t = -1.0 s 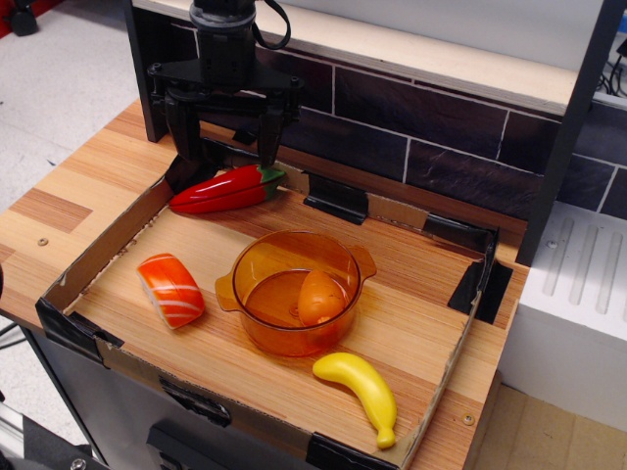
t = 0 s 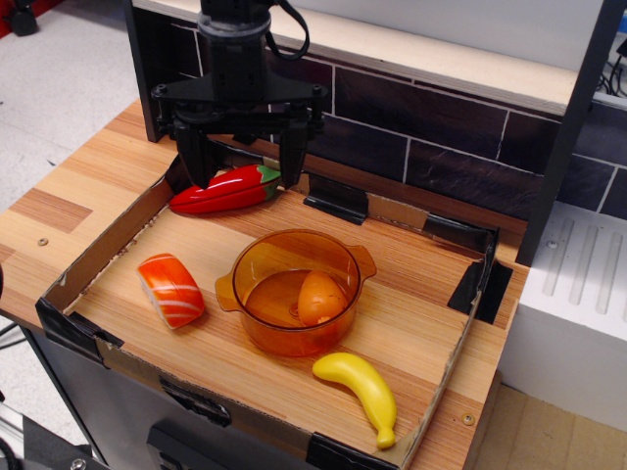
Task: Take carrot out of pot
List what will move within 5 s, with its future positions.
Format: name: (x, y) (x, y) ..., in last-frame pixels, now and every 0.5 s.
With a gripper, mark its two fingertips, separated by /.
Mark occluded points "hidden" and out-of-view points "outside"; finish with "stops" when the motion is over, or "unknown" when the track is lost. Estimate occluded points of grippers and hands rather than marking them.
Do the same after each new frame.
orange toy carrot: (321, 299) (321, 299) (321, 299) (315, 300) (315, 306) (309, 309) (310, 298) (333, 249) (416, 229) (441, 269) (441, 278)
black robot gripper: (201, 187)/(290, 187) (234, 238)/(327, 235) (251, 273)/(339, 264) (252, 298)/(341, 290) (262, 318)/(349, 309) (270, 321)/(343, 313) (278, 304)/(340, 299) (301, 259)/(362, 250) (384, 241)/(443, 229) (410, 279)/(468, 272) (408, 288)/(474, 283)

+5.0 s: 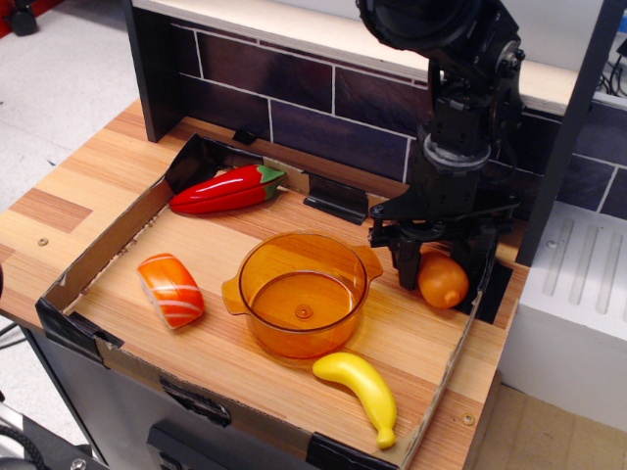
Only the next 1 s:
black robot gripper: (408, 288)/(474, 283) (404, 281)/(482, 272) (458, 236)/(538, 207)

